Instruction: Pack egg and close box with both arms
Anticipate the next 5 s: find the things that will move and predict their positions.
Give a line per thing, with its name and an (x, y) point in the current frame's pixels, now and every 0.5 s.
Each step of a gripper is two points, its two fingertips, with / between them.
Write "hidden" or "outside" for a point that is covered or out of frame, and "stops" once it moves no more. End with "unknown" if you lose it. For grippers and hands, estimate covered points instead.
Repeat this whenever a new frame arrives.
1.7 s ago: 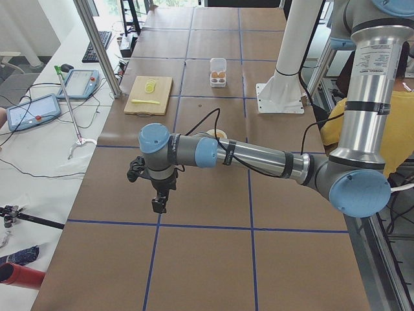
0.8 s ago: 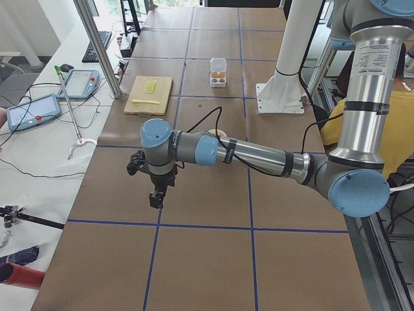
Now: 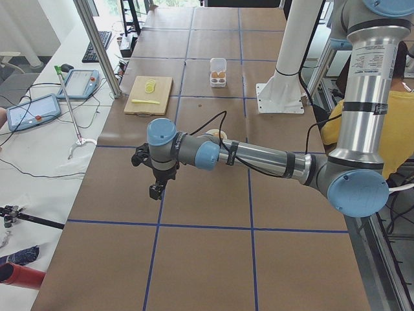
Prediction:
robot's left gripper: (167, 187)/(180, 170) (189, 156)/(197, 140) (202, 149)/(207, 133) (209, 144)/(213, 131) (213, 141)/(217, 131) (215, 143)/(218, 133) stops

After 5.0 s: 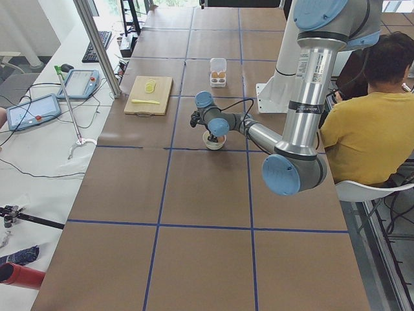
brown egg: (219, 138) (216, 127) (213, 116) (210, 105) hidden hidden hidden hidden hidden hidden hidden
robot's left gripper: (216, 142)/(218, 135) (216, 139)/(218, 132) (210, 132)/(213, 125) (206, 104)/(208, 97) (209, 86)/(211, 80) (213, 82)/(215, 76) (215, 80)/(217, 73) (217, 79)/(219, 73) (217, 81)/(220, 70) (212, 79)/(215, 67) (200, 85)/(205, 71)
robot's right gripper: (203, 10)/(201, 7) (203, 10)/(201, 7) (202, 10)/(201, 7) (202, 10)/(200, 6) (202, 10)/(200, 6) (202, 10)/(200, 7) (202, 10)/(200, 7) (202, 10)/(200, 7) (202, 10)/(200, 7) (201, 12)/(200, 8) (201, 23)/(201, 19)

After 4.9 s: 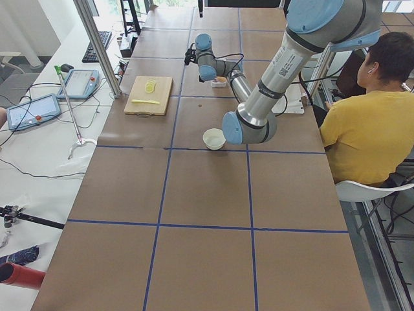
robot's left gripper: (203, 81)/(207, 68) (192, 93)/(198, 80) (186, 98)/(193, 84) (184, 98)/(191, 85) (179, 106)/(186, 92) (164, 129)/(175, 116) (139, 160)/(156, 148) (122, 176)/(141, 162) (132, 189)/(148, 171) (159, 208)/(172, 189) (153, 205)/(168, 187)
robot's right gripper: (201, 18)/(201, 15) (203, 40)/(204, 37) (210, 60)/(211, 56) (212, 71)/(214, 67) (211, 65)/(214, 60) (204, 48)/(205, 42) (194, 19)/(194, 13) (193, 0)/outside outside outside outside

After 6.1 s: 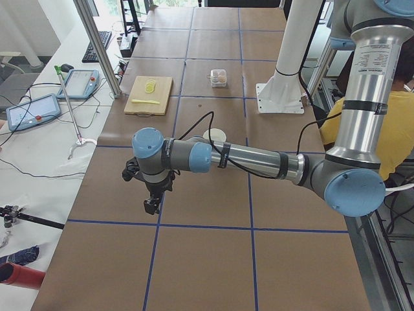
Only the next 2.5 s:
robot's left gripper: (157, 212)/(169, 191) (166, 210)/(172, 188) (166, 211)/(172, 189) (165, 208)/(171, 186) (164, 204)/(171, 182) (161, 200)/(169, 179)

